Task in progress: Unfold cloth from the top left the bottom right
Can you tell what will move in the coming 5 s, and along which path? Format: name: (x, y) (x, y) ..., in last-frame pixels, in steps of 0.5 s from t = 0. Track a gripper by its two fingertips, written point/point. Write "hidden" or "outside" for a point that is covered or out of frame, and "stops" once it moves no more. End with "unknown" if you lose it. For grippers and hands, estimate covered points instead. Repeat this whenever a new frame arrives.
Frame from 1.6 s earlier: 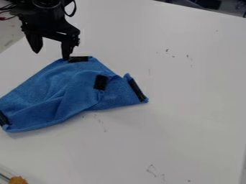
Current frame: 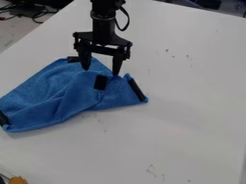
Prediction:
black robot gripper: (86, 70)/(115, 75) (90, 77)/(118, 79) (91, 85)/(116, 85) (93, 85)/(109, 84) (94, 83)/(102, 84) (90, 82)/(106, 82) (83, 80)/(107, 79) (77, 79)/(101, 76) (82, 82)/(99, 80) (88, 83)/(93, 81) (86, 73)/(92, 72)

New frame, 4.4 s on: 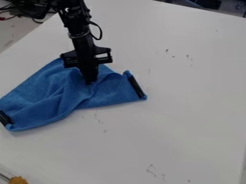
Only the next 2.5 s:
blue cloth with black taped corners: (70, 93) (70, 92) (70, 91) (69, 96) (68, 103) (71, 108)
black robot gripper: (88, 84)/(94, 82) (86, 76)/(92, 74) (86, 62)/(92, 60) (84, 96)/(91, 95) (88, 117)/(95, 118) (83, 114)/(96, 117)

